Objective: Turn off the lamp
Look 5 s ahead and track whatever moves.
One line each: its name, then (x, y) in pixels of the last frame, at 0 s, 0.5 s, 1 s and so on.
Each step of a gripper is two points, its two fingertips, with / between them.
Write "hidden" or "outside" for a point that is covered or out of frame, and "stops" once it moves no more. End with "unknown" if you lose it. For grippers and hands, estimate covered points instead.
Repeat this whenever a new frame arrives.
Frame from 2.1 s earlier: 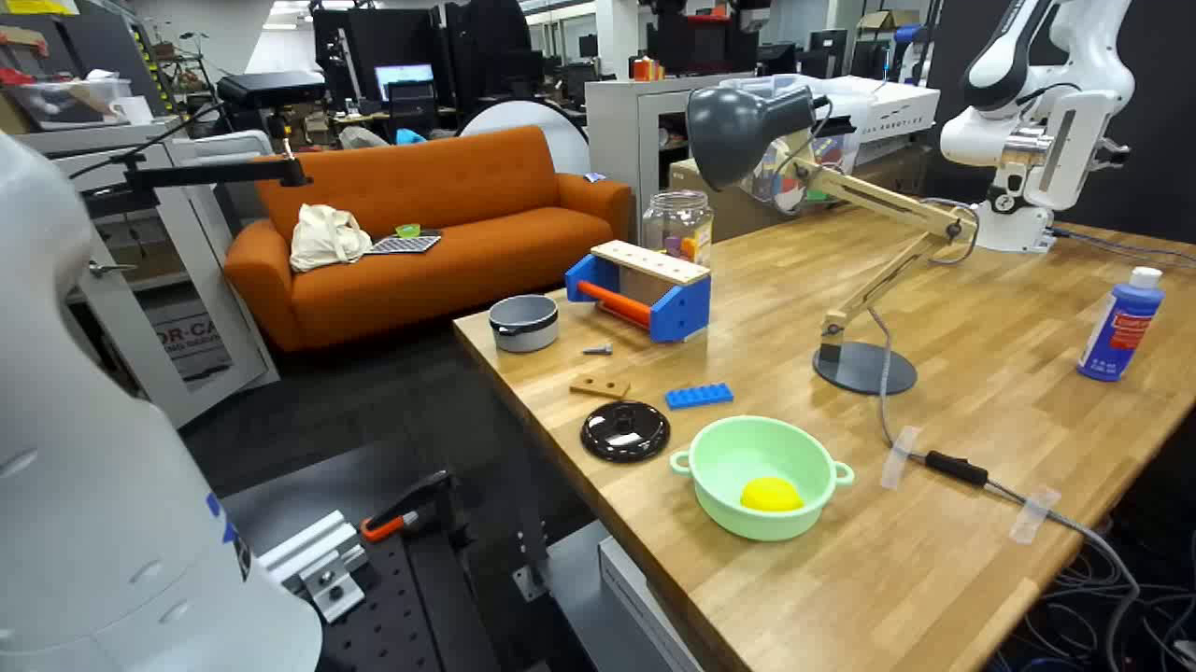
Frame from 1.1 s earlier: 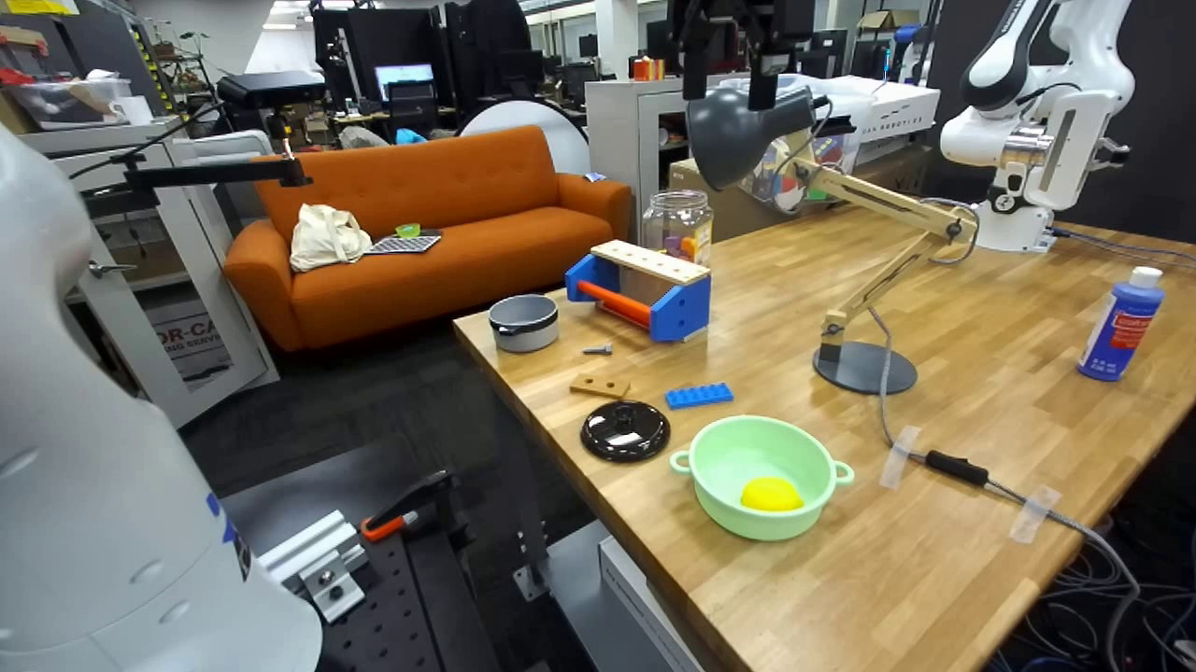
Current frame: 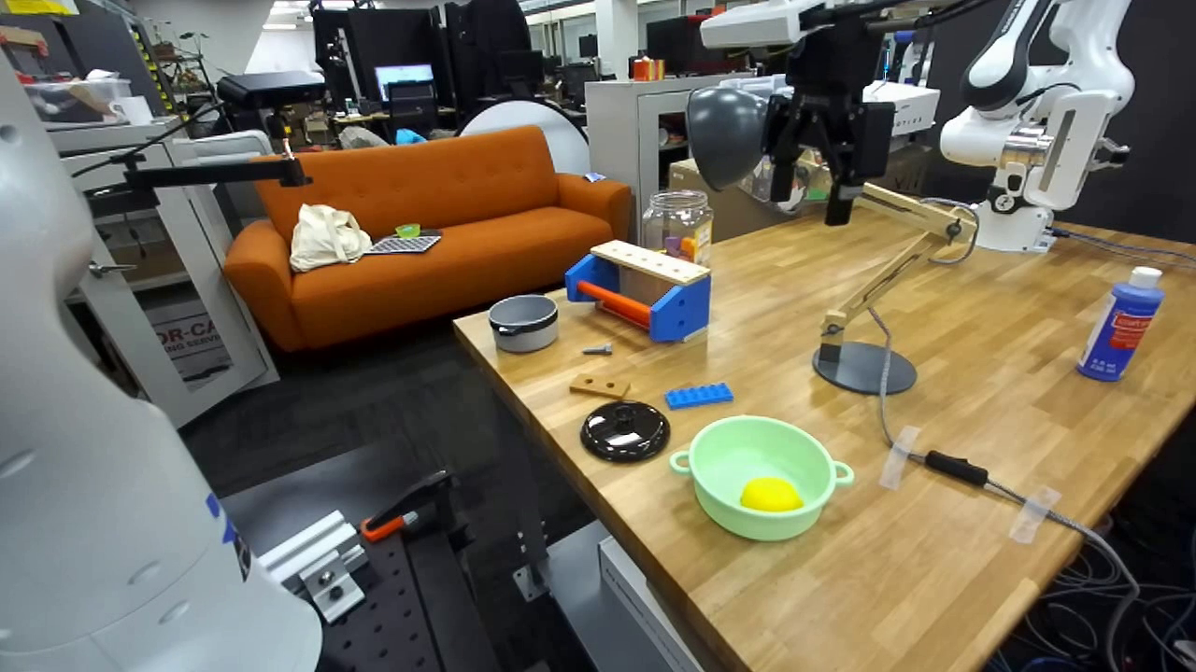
gripper: (838, 224)/(783, 203) (832, 231)/(779, 209) (869, 298)/(819, 266) (866, 292)/(815, 261) (908, 307)/(850, 277) (944, 368)/(877, 340) (953, 364)/(885, 338) (944, 363)/(879, 336) (962, 388)/(897, 359) (984, 391)/(916, 364) (986, 398)/(918, 371)

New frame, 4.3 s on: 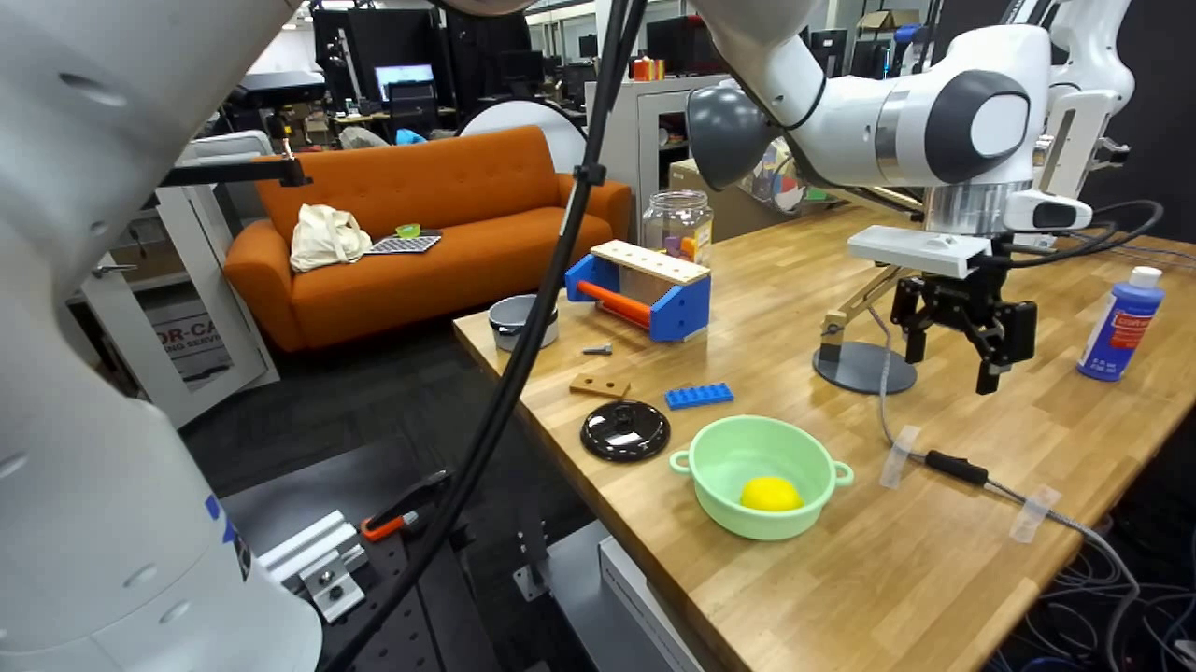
gripper: (984, 391)/(916, 364) (984, 391)/(916, 364) (997, 424)/(925, 394) (1003, 443)/(926, 414) (1010, 443)/(932, 415) (1014, 447)/(942, 424) (991, 453)/(961, 443) (982, 460)/(981, 460) (981, 462)/(980, 461) (982, 454)/(981, 454) (981, 464)/(980, 464)

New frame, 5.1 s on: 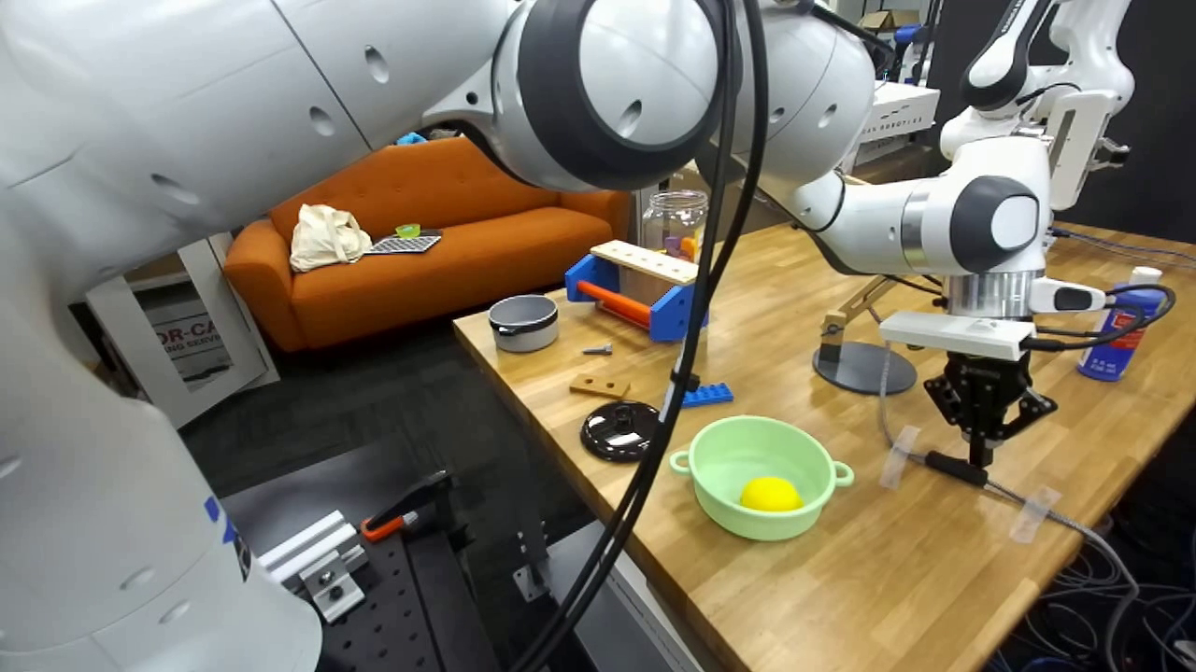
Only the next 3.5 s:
gripper: (981, 464)/(980, 464) (980, 461)/(979, 461) (986, 458)/(985, 458) (985, 460)/(985, 460) (984, 454)/(984, 454) (964, 470)/(963, 469) (966, 467)/(964, 466) (1002, 436)/(955, 424)

